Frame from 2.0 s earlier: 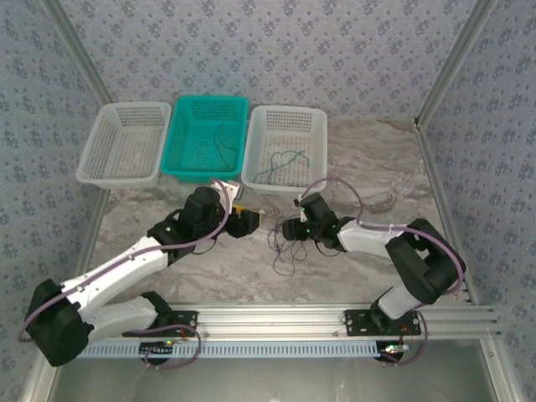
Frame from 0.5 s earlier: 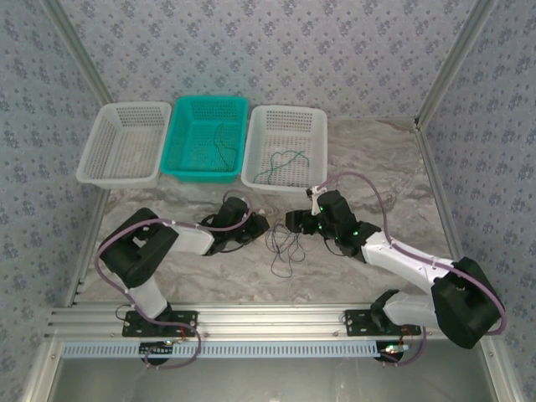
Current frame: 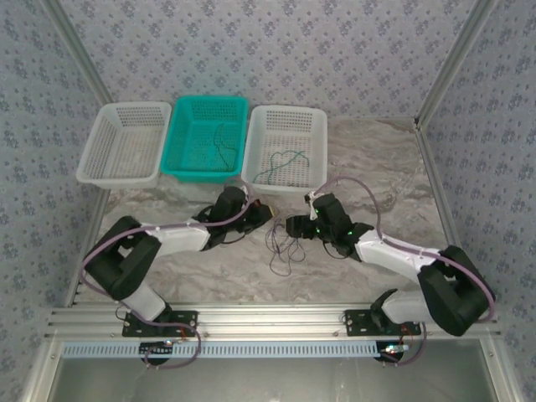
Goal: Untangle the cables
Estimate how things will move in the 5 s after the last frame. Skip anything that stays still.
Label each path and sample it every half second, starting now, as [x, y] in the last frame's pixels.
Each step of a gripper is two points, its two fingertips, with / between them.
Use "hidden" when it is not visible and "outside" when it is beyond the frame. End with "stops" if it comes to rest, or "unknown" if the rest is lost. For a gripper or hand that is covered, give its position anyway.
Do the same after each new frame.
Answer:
black cable: [284, 246] [281, 226] [266, 221] [261, 218] [251, 224] [261, 231] [271, 240] [254, 229] [218, 205] [203, 188] [214, 160]
white cable: [286, 245] [291, 237] [291, 237] [291, 237] [291, 237] [288, 240] [285, 243] [287, 243] [292, 241] stops
robot's left gripper: [272, 214]/[272, 213] [260, 185]/[260, 185] [223, 174]/[223, 174] [218, 172]/[218, 172] [184, 197]/[185, 197] [199, 201]/[210, 201] [258, 209]/[267, 224] [265, 206]/[265, 206] [238, 180]/[238, 181] [185, 166]/[186, 166] [192, 123]/[192, 124]
robot's right gripper: [289, 222]/[307, 221] [306, 230]/[320, 230] [296, 218]/[316, 216] [277, 235]/[294, 220] [289, 220]/[289, 220] [282, 208]/[282, 208] [276, 213]/[276, 213] [271, 220]/[275, 214] [283, 230]/[293, 222] [295, 219]/[309, 213] [286, 211]/[300, 203]

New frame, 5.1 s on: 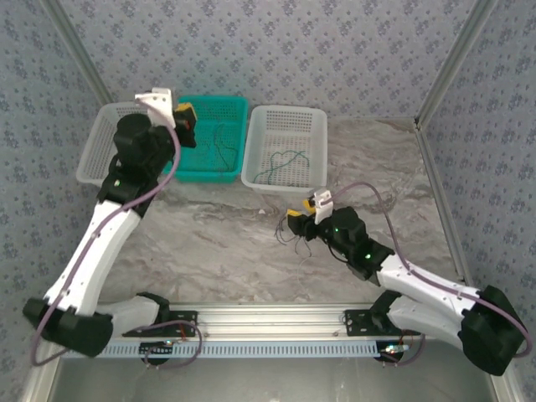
black cable: [290, 232] [290, 232] [290, 232] [290, 232] [290, 231] [285, 229] [282, 229] [286, 224] [293, 225] [296, 227] [279, 224]
white cable: [296, 240] [296, 240] [295, 238] [294, 237] [293, 235] [292, 231] [290, 228] [293, 228] [297, 230] [301, 234] [299, 238]
robot's left gripper: [189, 106]/[190, 106] [183, 107]/[195, 104] [228, 143]/[246, 149] [256, 199]/[276, 217] [251, 198]/[272, 215] [247, 203]/[268, 213] [258, 215]/[272, 219] [264, 222]/[272, 225] [279, 232]/[279, 233] [259, 201]/[259, 201] [239, 192]/[239, 192]
robot's right gripper: [289, 211]/[303, 203] [298, 218]/[314, 209] [306, 216]/[327, 213] [296, 221]/[317, 223] [299, 229]/[300, 229] [291, 225]/[292, 225] [289, 222]/[289, 222] [294, 220]/[295, 220] [300, 215]/[300, 215] [315, 230]/[319, 230] [311, 225]/[327, 225]

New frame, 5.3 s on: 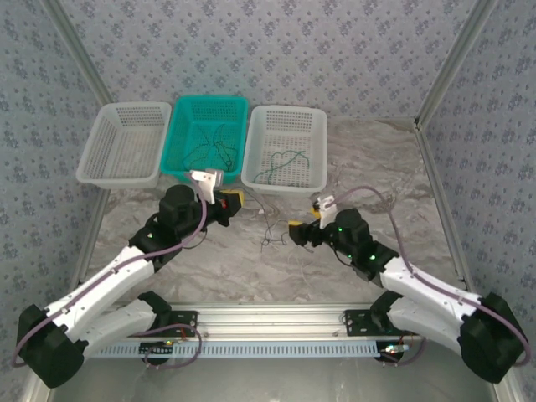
black cable: [268, 223] [259, 215] [251, 207] [253, 227] [261, 244] [269, 247] [273, 248] [274, 249] [281, 240] [292, 245] [295, 245]
white cable: [298, 241] [309, 229] [319, 217] [322, 212] [320, 212] [316, 212] [314, 213] [316, 213] [330, 213] stops
robot's left gripper: [242, 194]/[242, 194] [240, 191]/[240, 191] [164, 182]/[165, 182] [195, 213]/[199, 213] [195, 208]/[211, 209] [286, 211]/[296, 225] [309, 214]/[314, 223] [306, 213]/[306, 213] [269, 182]/[270, 182] [294, 212]/[300, 221] [325, 231]/[331, 247]
robot's right gripper: [290, 222]/[311, 211] [272, 227]/[282, 220] [316, 223]/[329, 223] [323, 216]/[323, 216] [318, 215]/[318, 215] [315, 218]/[315, 218] [313, 219]/[313, 219] [316, 217]/[320, 216] [340, 227]/[346, 228] [325, 209]/[325, 209] [319, 210]/[320, 210]

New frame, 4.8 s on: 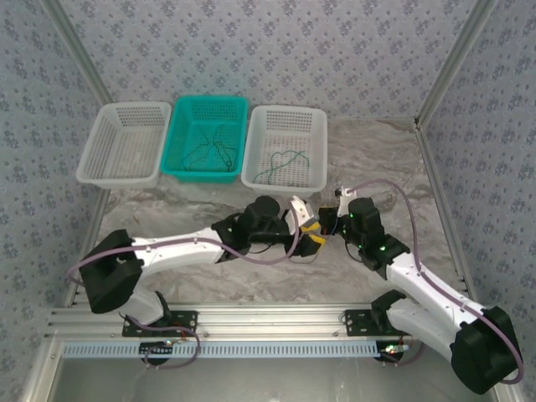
black cable: [299, 248] [285, 242] [267, 236] [246, 231] [235, 230] [245, 236] [215, 243] [190, 232] [178, 171] [174, 121] [196, 127]
white cable: [332, 213] [333, 213] [334, 213] [331, 211] [313, 210] [300, 214] [308, 214] [323, 212] [327, 211] stops
robot's left gripper: [318, 227]/[324, 241] [329, 235]/[329, 236] [303, 199]/[303, 199] [216, 178]/[216, 178] [232, 185]/[233, 185] [229, 183]/[230, 184] [190, 190]/[190, 190] [170, 176]/[170, 176] [158, 122]/[158, 122] [154, 59]/[155, 59] [175, 61]/[176, 61]
robot's right gripper: [319, 209]/[320, 209] [325, 208]/[326, 208] [338, 224]/[343, 225] [335, 219]/[347, 223] [310, 208]/[331, 206] [289, 218]/[300, 213] [308, 214]/[311, 213] [329, 220]/[332, 220] [339, 224]/[339, 224] stops

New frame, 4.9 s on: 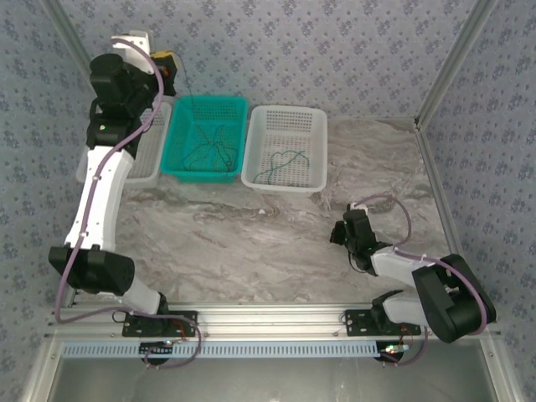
black cable: [196, 120] [196, 147] [188, 109] [200, 130] [208, 145] stops
white cable: [331, 209] [331, 209] [331, 209] [331, 209] [332, 209] [332, 210] [325, 211] [324, 211] [323, 213] [323, 218] [322, 223]
robot's left gripper: [170, 55]/[170, 55] [184, 80]/[184, 80] [171, 32]/[172, 32] [186, 46]/[187, 46] [181, 92]/[197, 90] [226, 141]/[242, 144] [289, 203]/[301, 217] [317, 223]/[325, 230] [321, 219]/[321, 219] [303, 218]/[307, 220] [282, 238]/[290, 240]
robot's right gripper: [339, 225]/[340, 225] [332, 222]/[333, 222] [333, 220]/[334, 220] [334, 220]/[335, 220] [336, 219]/[337, 219] [333, 211]/[334, 211] [327, 196]/[328, 196] [327, 197]/[328, 197] [324, 199]/[339, 200] [330, 211]/[347, 215] [326, 218]/[341, 222]

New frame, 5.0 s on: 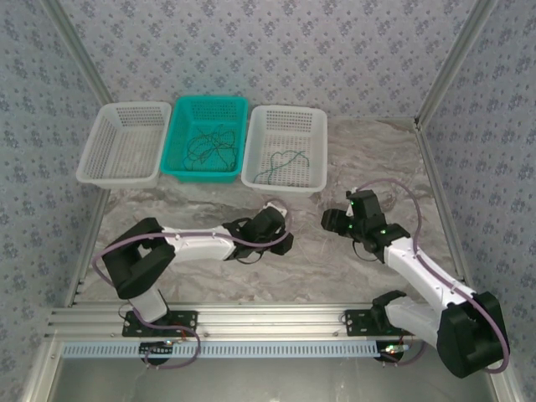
white cable: [322, 223] [320, 224] [317, 224] [316, 226] [313, 230] [315, 232] [315, 229] [315, 229] [316, 225] [286, 207] [254, 189]
robot's left gripper: [282, 238]/[290, 240] [287, 235]/[295, 237] [279, 224]/[287, 226] [276, 218]/[285, 222] [299, 203]/[307, 208] [313, 205]/[315, 206] [312, 210]/[317, 213] [317, 208]/[319, 210] [313, 204]/[314, 204] [302, 166]/[302, 166] [282, 119]/[283, 119]
robot's right gripper: [326, 218]/[341, 222] [324, 212]/[337, 215] [316, 209]/[320, 209] [319, 192]/[320, 192] [312, 197]/[313, 197] [317, 200]/[318, 200] [316, 198]/[317, 198] [316, 197]/[316, 198] [324, 197]/[330, 202] [330, 201]/[341, 206] [288, 214]/[296, 210]

